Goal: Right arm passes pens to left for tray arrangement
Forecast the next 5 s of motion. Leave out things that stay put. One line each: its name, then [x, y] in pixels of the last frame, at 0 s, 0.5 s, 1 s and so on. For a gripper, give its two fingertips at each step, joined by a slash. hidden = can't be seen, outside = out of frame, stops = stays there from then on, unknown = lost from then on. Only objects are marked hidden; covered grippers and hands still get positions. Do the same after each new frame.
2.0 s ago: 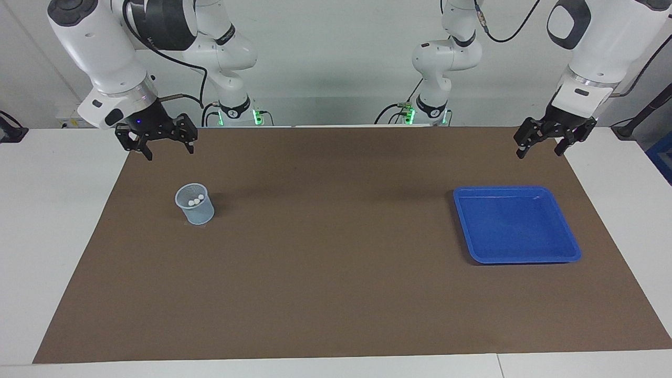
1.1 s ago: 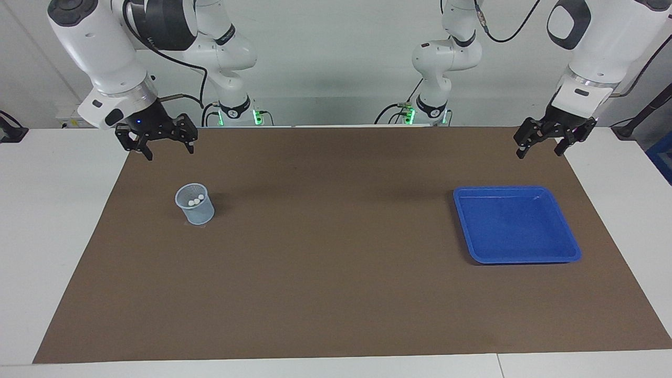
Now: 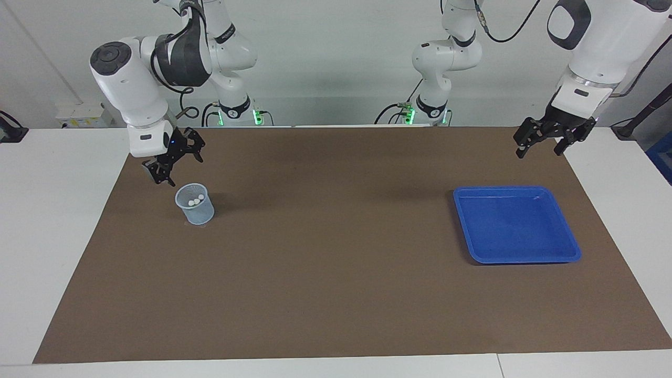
purple pen: [197, 210] [197, 210] [197, 210] [197, 210] [197, 210] [197, 210] [197, 210] [197, 210] [195, 204] [194, 180] [224, 152]
robot's left gripper: [522, 155]/[557, 152] [516, 154]/[551, 151] [513, 151]/[547, 149] [509, 149]/[543, 147] [508, 149]/[542, 147] [508, 149]/[542, 147] [508, 149]/[542, 147] [506, 149]/[540, 147] [506, 150]/[539, 148] [505, 149]/[539, 148] [484, 148]/[504, 141]
robot's right gripper: [173, 184]/[199, 162] [189, 195]/[193, 170] [222, 200]/[213, 183] [215, 200]/[203, 186] [209, 202]/[198, 190] [209, 202]/[199, 190] [207, 203]/[199, 192] [204, 201]/[200, 195] [195, 195]/[193, 190] [195, 168]/[195, 162] [224, 151]/[228, 145]

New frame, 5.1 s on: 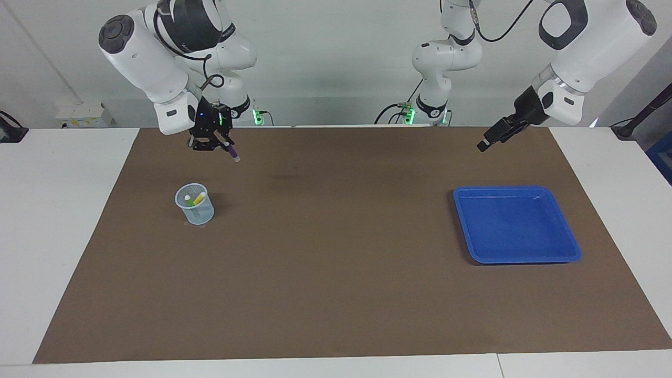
purple pen: [228, 148] [285, 150] [341, 159] [376, 152] [379, 150] [379, 149] [379, 149] [378, 146] [379, 146] [395, 147] [420, 145]
robot's left gripper: [480, 148]/[497, 139] [462, 154]/[458, 134] [431, 151]/[422, 126] [405, 152]/[395, 127] [391, 155]/[380, 132] [379, 155]/[369, 134] [374, 153]/[368, 141] [369, 148]/[367, 144] [370, 149]/[368, 145] [380, 150]/[380, 147] [410, 142]/[412, 141]
robot's right gripper: [230, 149]/[234, 144] [273, 150]/[278, 147] [329, 154]/[333, 154] [358, 144]/[362, 144] [362, 142]/[366, 141] [363, 142]/[367, 141] [363, 142]/[366, 141] [361, 143]/[365, 142] [357, 144]/[365, 142] [323, 142]/[348, 136] [256, 157]/[285, 148]

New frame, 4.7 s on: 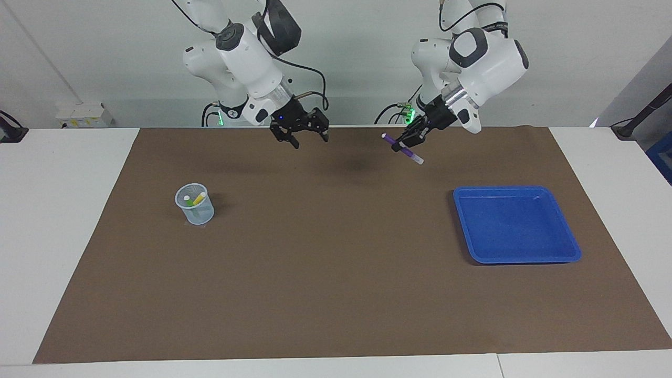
purple pen: [402, 148] [430, 144] [464, 150] [476, 174] [485, 198] [485, 215] [482, 220] stops
robot's left gripper: [393, 149]/[394, 147] [422, 141]/[425, 140] [455, 145]/[460, 145] [473, 170]/[478, 171] [479, 196]/[484, 196] [478, 214]/[483, 214] [474, 218]/[488, 217] [473, 214]/[498, 212] [479, 201]/[505, 197] [473, 186]/[496, 179] [461, 174]/[475, 161]
robot's right gripper: [300, 147]/[327, 141] [230, 165]/[260, 153] [195, 181]/[221, 170] [183, 193]/[206, 184] [175, 200]/[198, 191] [175, 200]/[195, 194] [179, 201]/[199, 196] [182, 204]/[198, 200] [181, 206]/[197, 201] [186, 205]/[192, 203] [183, 201]/[189, 199]

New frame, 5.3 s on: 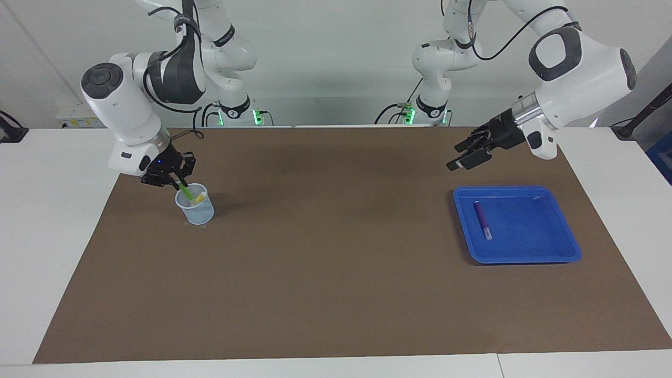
green pen: [188, 194] [226, 168] [288, 160] [331, 158] [352, 158] [355, 157] [354, 157] [354, 154] [354, 153] [358, 153] [387, 148]
robot's left gripper: [449, 166]/[455, 149] [431, 165]/[428, 142] [404, 162]/[399, 138] [389, 165]/[382, 138] [369, 165]/[360, 141] [353, 162]/[345, 141] [350, 162]/[343, 146] [349, 159]/[347, 154] [348, 158]/[346, 153] [351, 157]/[350, 153] [383, 151]/[385, 149]
robot's right gripper: [179, 186]/[185, 183] [218, 160]/[224, 156] [276, 153]/[282, 151] [328, 151]/[334, 150] [346, 148]/[351, 147] [345, 147]/[350, 146] [345, 147]/[350, 146] [344, 147]/[349, 146] [341, 148]/[350, 146] [312, 148]/[341, 141] [251, 162]/[279, 147]

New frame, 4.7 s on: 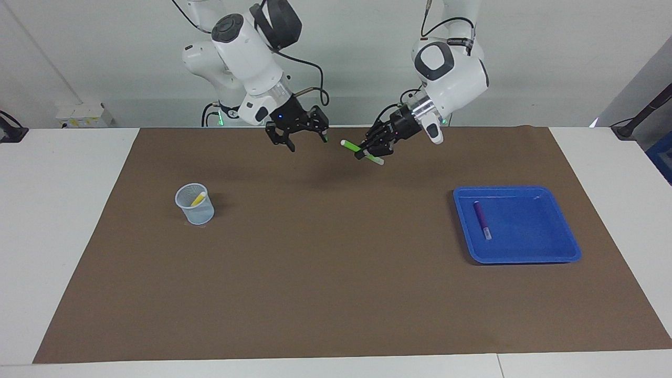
green pen: [362, 152] [400, 146] [427, 146] [462, 152] [487, 166] [501, 185] [505, 204] [505, 218] stops
robot's left gripper: [358, 157]/[358, 153] [395, 148]/[397, 146] [423, 147]/[426, 146] [457, 152]/[462, 151] [483, 167]/[489, 168] [494, 186]/[500, 186] [500, 207]/[505, 206] [501, 220]/[507, 219] [496, 221]/[515, 219] [498, 218]/[516, 215] [482, 206]/[499, 200]
robot's right gripper: [291, 151]/[321, 142] [240, 169]/[264, 150] [221, 192]/[226, 168] [205, 199]/[206, 186] [205, 200]/[206, 187] [205, 202]/[205, 189] [205, 202]/[205, 189] [202, 203]/[203, 190] [203, 203]/[203, 190] [203, 199]/[203, 194] [195, 199]/[196, 195]

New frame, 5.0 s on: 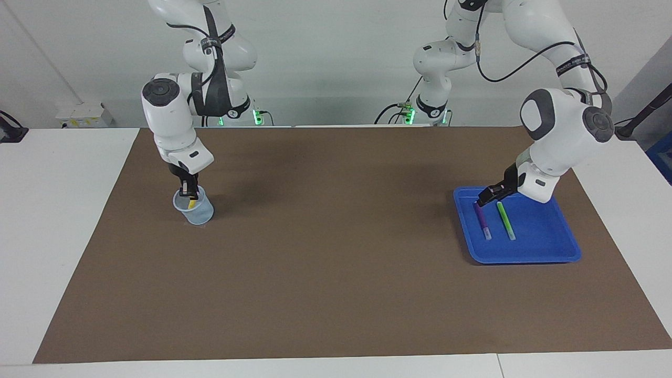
yellow pen: [192, 205] [190, 186] [229, 161] [279, 143] [325, 148] [350, 156] [357, 156] stops
robot's left gripper: [482, 206]/[499, 200] [457, 189]/[470, 179] [443, 181]/[444, 166] [439, 183]/[432, 162] [400, 176]/[394, 155] [369, 175]/[363, 152] [354, 172]/[348, 152] [358, 165]/[351, 145] [356, 164]/[350, 144] [354, 160]/[350, 148] [353, 156]/[352, 151]
robot's right gripper: [195, 199]/[196, 195] [187, 184]/[188, 180] [224, 157]/[228, 153] [272, 141]/[278, 138] [313, 145]/[318, 144] [340, 149]/[344, 149] stops

